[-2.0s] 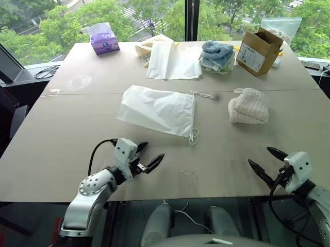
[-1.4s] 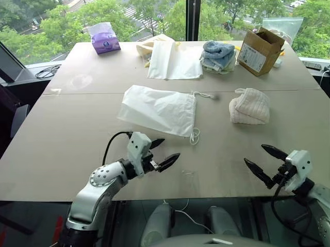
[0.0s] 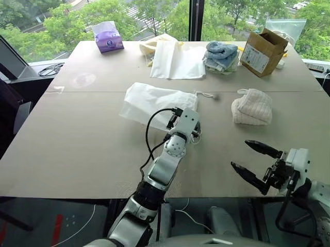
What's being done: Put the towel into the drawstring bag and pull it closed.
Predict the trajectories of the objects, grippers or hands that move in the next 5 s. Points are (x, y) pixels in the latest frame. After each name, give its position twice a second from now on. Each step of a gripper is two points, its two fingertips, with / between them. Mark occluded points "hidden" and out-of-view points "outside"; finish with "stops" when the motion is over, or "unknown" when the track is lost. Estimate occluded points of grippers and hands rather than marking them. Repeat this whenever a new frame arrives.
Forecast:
white drawstring bag: (160, 108) (157, 105) (150, 98) (136, 96) (116, 100) (119, 105) (121, 106) (119, 105) (115, 104) (111, 103) (128, 108)
left gripper: (185, 114)/(199, 123) (186, 116)/(192, 120) (177, 109)/(180, 110) (158, 102)/(160, 103) (135, 111)/(138, 111) (136, 115)/(149, 123) (136, 119)/(152, 129) (139, 124)/(147, 129) (138, 121)/(140, 122) (136, 111)/(138, 112) (149, 115)/(151, 116)
right gripper: (230, 162)/(245, 141) (232, 163)/(247, 143) (235, 154)/(252, 136) (235, 143)/(254, 128) (229, 144)/(247, 130) (225, 145)/(243, 130) (225, 147)/(242, 132) (226, 149)/(244, 133) (227, 150)/(245, 135) stops

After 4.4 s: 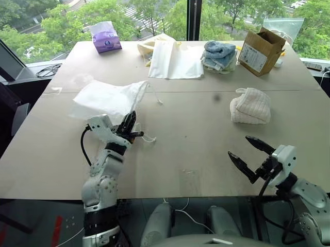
white drawstring bag: (108, 102) (124, 107) (135, 109) (136, 102) (146, 90) (143, 90) (139, 90) (135, 92) (136, 92) (144, 91) (151, 89)
cream ribbed towel: (250, 107) (250, 107) (250, 107) (250, 107) (250, 107) (251, 107) (251, 107) (245, 105) (231, 103) (216, 94) (197, 75)
left gripper: (133, 111)/(135, 112) (146, 114)/(148, 116) (155, 122)/(156, 123) (145, 119)/(148, 120) (133, 90)/(136, 91) (133, 90)/(136, 92) (133, 91)/(136, 92) (134, 93)/(137, 94) (137, 93)/(140, 94) (146, 90)/(148, 91) (159, 86)/(162, 89)
right gripper: (228, 151)/(245, 136) (228, 151)/(246, 136) (228, 151)/(246, 136) (228, 150)/(246, 136) (230, 145)/(247, 130) (243, 131)/(255, 116) (257, 117)/(262, 101) (253, 110)/(254, 98) (237, 106)/(237, 99) (223, 98)/(222, 95) (205, 81)/(203, 77)

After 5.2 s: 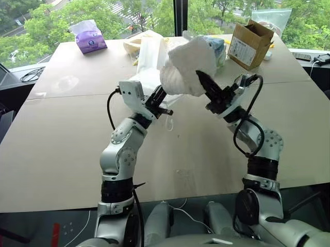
white drawstring bag: (154, 89) (149, 87) (145, 87) (136, 84) (143, 92) (149, 101) (158, 101) (168, 96) (172, 94) (174, 96) (176, 98)
cream ribbed towel: (189, 67) (184, 98) (182, 109) (181, 96) (182, 101) (183, 106) (184, 109) (186, 102) (186, 96) (186, 99) (187, 102)
left gripper: (164, 85)/(167, 87) (161, 81)/(163, 82) (169, 92)/(171, 94) (186, 113)/(187, 114) (185, 108)/(187, 109) (185, 102)/(187, 104) (189, 98)/(192, 101) (187, 104)/(190, 106) (185, 108)/(188, 110) (180, 99)/(183, 100) (177, 92)/(179, 93)
right gripper: (197, 75)/(196, 70) (189, 107)/(188, 104) (184, 116)/(183, 113) (185, 103)/(185, 100) (186, 106)/(185, 104) (187, 109)/(186, 107) (188, 111)/(187, 108) (190, 105)/(190, 102) (186, 104)/(187, 101) (201, 115)/(209, 107) (209, 121)/(221, 110)

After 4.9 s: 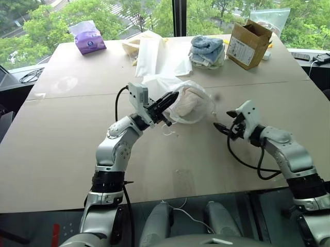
white drawstring bag: (175, 98) (176, 98) (176, 97) (176, 97) (173, 97) (174, 97) (173, 97) (178, 93) (187, 83) (187, 82) (187, 89)
cream ribbed towel: (187, 101) (187, 102) (187, 102) (187, 103) (185, 103) (185, 103) (185, 103) (187, 98) (191, 85) (190, 84) (189, 90)
left gripper: (176, 92)/(179, 93) (174, 91)/(179, 94) (171, 91)/(179, 96) (167, 127)/(173, 137) (177, 126)/(185, 136) (165, 116)/(175, 125) (168, 117)/(176, 122) (158, 106)/(160, 108) (122, 78)/(125, 80) (98, 76)/(101, 77) (89, 82)/(92, 82)
right gripper: (213, 123)/(226, 112) (209, 113)/(217, 106) (213, 104)/(216, 102) (212, 104)/(214, 102) (210, 102)/(212, 100) (210, 104)/(212, 101) (210, 104)/(212, 102) (226, 95)/(228, 93) (259, 81)/(261, 79) (281, 81)/(283, 79) (286, 85)/(289, 84)

